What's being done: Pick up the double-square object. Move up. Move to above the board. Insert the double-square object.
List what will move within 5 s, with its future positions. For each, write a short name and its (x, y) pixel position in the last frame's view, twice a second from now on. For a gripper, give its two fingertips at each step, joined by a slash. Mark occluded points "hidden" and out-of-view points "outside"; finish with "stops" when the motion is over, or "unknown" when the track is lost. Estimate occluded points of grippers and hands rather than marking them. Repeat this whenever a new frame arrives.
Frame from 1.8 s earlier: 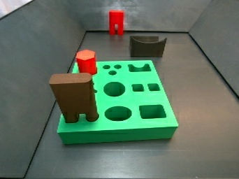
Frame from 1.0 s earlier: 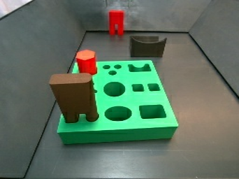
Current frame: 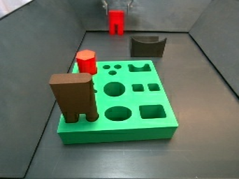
red double-square object: (117, 22) (117, 22) (118, 22) (117, 22) (118, 14) (121, 4) hidden hidden hidden hidden hidden
gripper: (127, 15)/(109, 15) (124, 22)/(113, 22) (123, 22)/(115, 22) (122, 22)/(114, 22) (123, 14)/(115, 14) outside outside outside stops

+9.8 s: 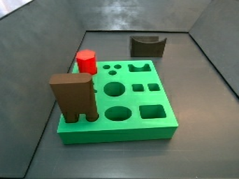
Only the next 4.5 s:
red double-square object: hidden hidden hidden (160, 19) (159, 46) (157, 68) (149, 70) (149, 73) (154, 77) (153, 77)
green board with holes: (118, 102) (118, 102) (118, 102) (118, 102) (118, 102) (117, 102) (116, 102) (117, 101) (122, 96) (123, 90)
brown two-legged block: (74, 97) (74, 97) (74, 97) (74, 97) (74, 97) (74, 97) (73, 97) (74, 95) (81, 85) (84, 78)
red hexagonal peg: (87, 62) (87, 62) (87, 62) (87, 62) (87, 62) (86, 62) (85, 62) (87, 62) (99, 57) (102, 53)
gripper: outside outside outside (171, 19)/(150, 21) (173, 54)/(155, 57) (165, 69)/(149, 72) (156, 70)/(139, 73) (155, 77)/(139, 79) (161, 80)/(145, 80) (161, 81)/(146, 80)

